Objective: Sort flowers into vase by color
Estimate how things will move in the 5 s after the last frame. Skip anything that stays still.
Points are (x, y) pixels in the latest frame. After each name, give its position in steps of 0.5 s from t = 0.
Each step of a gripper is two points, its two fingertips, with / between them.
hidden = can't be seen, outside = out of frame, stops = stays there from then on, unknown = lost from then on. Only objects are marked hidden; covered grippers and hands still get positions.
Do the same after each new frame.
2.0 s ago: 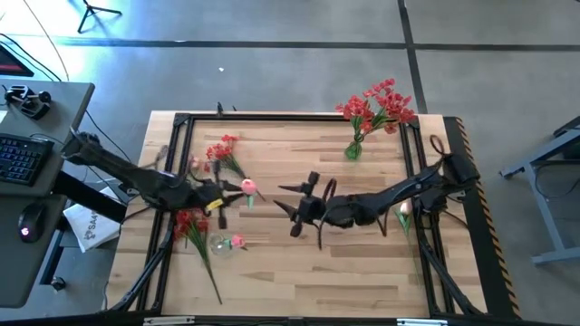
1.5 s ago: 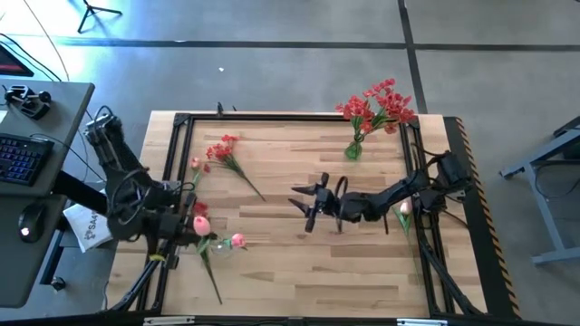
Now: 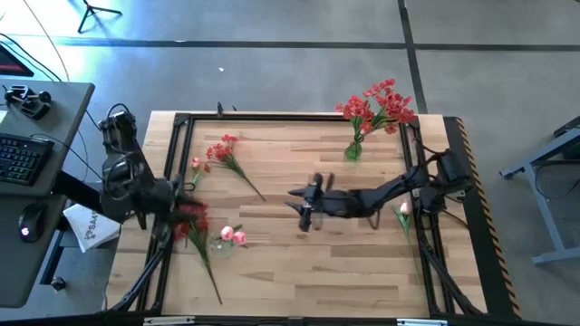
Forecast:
red flower sprig: (232, 163) (232, 163) (233, 163) (246, 169) (295, 193) (323, 198) (323, 196) (323, 195) (323, 184) (324, 172) (360, 154)
robot's left gripper: (206, 208)/(204, 216) (206, 182)/(208, 190) (209, 190)/(211, 198) (209, 189)/(212, 197) (214, 198)/(216, 207) (213, 197)/(216, 205) stops
robot's right gripper: (285, 201)/(288, 193) (253, 193)/(257, 181) (242, 182)/(247, 172) (272, 185)/(273, 184) (326, 205)/(327, 204) (335, 217)/(343, 209) (329, 215)/(336, 205) (331, 209)/(337, 202) (330, 209)/(333, 205) (318, 195)/(318, 195) (352, 153)/(352, 152)

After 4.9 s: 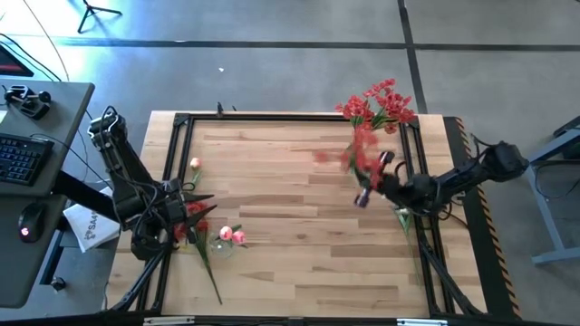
pale pink tulip: (404, 220) (404, 220) (404, 220) (404, 220) (404, 220) (404, 220) (404, 220) (404, 220) (397, 221) (387, 222) (378, 223)
red flower sprig: (359, 159) (364, 130) (365, 119) (362, 120) (359, 121) stops
robot's right gripper: (348, 165)/(349, 164) (361, 124)/(361, 124) (357, 120)/(358, 119) (356, 122)/(360, 119) (350, 129)/(361, 122) (360, 136)/(372, 129) (367, 161)/(380, 152) (350, 236)/(353, 228) (398, 243)/(405, 241) (403, 236)/(410, 233) (394, 235)/(394, 235)

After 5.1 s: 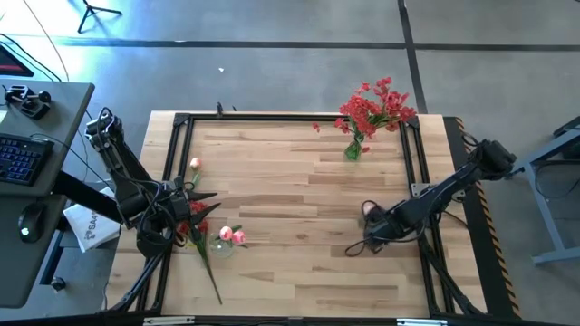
pale pink tulip: (376, 224) (322, 219) (316, 200) (263, 177) (259, 174) (258, 175) (259, 176) (249, 173) (232, 192) (210, 226) (201, 246)
robot's left gripper: (218, 195)/(221, 202) (220, 199)/(222, 207) (221, 186)/(224, 199) (241, 182)/(244, 196) (252, 181)/(253, 189) (246, 179)/(247, 186) (254, 173)/(256, 181) (246, 181)/(247, 181) (213, 205)/(213, 205) (194, 235)/(194, 235) (205, 244)/(205, 244)
robot's right gripper: (383, 237)/(383, 237) (318, 225)/(318, 225) (297, 203)/(297, 203) (253, 182)/(253, 182) (252, 180)/(252, 180) (252, 181)/(252, 181) (252, 181)/(252, 181) (254, 190)/(254, 182) (275, 212)/(274, 202) (287, 212)/(287, 203) (281, 211)/(281, 202)

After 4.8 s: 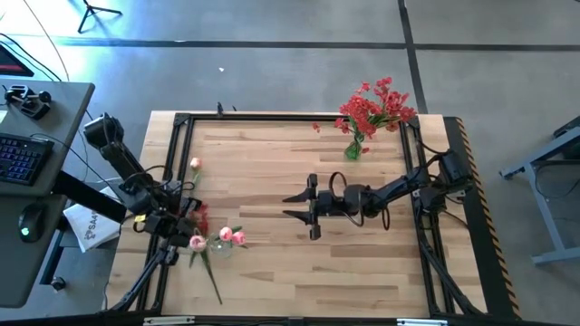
pale pink tulip: (197, 246) (207, 245) (218, 244) (224, 244) (224, 244) (224, 244) (230, 239) (232, 239) (232, 241) stops
robot's left gripper: (202, 244)/(202, 244) (211, 244)/(211, 244) (217, 238)/(216, 240) (219, 229)/(216, 239) (201, 224)/(199, 235) (215, 262)/(212, 273) (227, 241)/(226, 253) (226, 254)/(225, 265) (228, 228)/(233, 237) (205, 227)/(209, 239) (186, 248)/(186, 260)
robot's right gripper: (284, 211)/(283, 202) (279, 212)/(279, 202) (279, 212)/(279, 203) (279, 212)/(279, 203) (279, 212)/(279, 203) (279, 210)/(279, 201) (279, 211)/(279, 202) (279, 211)/(279, 202) (279, 211)/(279, 202) (279, 217)/(279, 208) (281, 225)/(279, 216)

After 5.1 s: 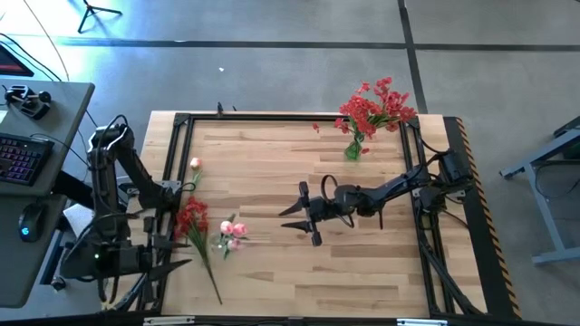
red flower sprig: (198, 241) (198, 241) (198, 241) (198, 241) (198, 241) (198, 241) (198, 241) (198, 239) (201, 231) (214, 197) (224, 170)
robot's left gripper: (190, 248)/(190, 260) (186, 215)/(186, 227) (172, 253)/(167, 261) (216, 297)/(216, 297) (195, 277)/(196, 277) (198, 253)/(207, 256) (196, 249)/(206, 252) (197, 246)/(204, 248) (190, 249)/(190, 249) (193, 219)/(193, 219) (217, 180)/(217, 180)
robot's right gripper: (281, 225)/(279, 215) (290, 226)/(288, 217) (321, 240)/(319, 231) (309, 232)/(306, 223) (308, 232)/(306, 224) (308, 233)/(305, 224) (308, 233)/(305, 224) (307, 233)/(305, 224) (312, 233)/(310, 224) (313, 240)/(311, 231) (298, 226)/(297, 217)

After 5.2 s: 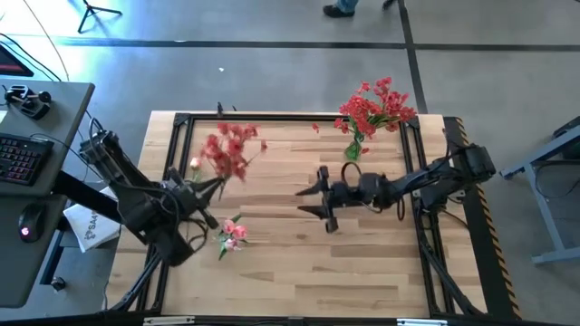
pink tulip: (227, 231) (231, 232) (239, 226) (230, 225) (229, 224) stops
pink tulip: (235, 235) (237, 235) (242, 225) (236, 225) (236, 225) (235, 222) (235, 217) stops
pale pink tulip: (228, 245) (239, 244) (242, 235) (234, 237) (234, 237) (235, 234) (236, 229) stops
red flower sprig: (227, 160) (277, 203) (283, 192) (272, 203) (278, 199) (292, 178) (306, 156) (358, 128) (377, 142) (384, 136) (388, 125)
robot's left gripper: (222, 177)/(222, 177) (250, 198)/(250, 198) (252, 185)/(252, 185) (239, 196)/(239, 196) (252, 184)/(252, 184) (259, 181)/(259, 183) (234, 154)/(237, 162) (224, 163)/(228, 171) (216, 173)/(219, 183) (213, 178)/(215, 187) (213, 178)/(215, 187)
robot's right gripper: (298, 209)/(296, 197) (279, 206)/(277, 188) (273, 204)/(272, 186) (266, 209)/(264, 190) (260, 198)/(260, 178) (259, 188)/(259, 177) (283, 161)/(283, 161) (341, 136)/(341, 135) (356, 168)/(356, 168) (379, 133)/(379, 133) (384, 117)/(384, 117)

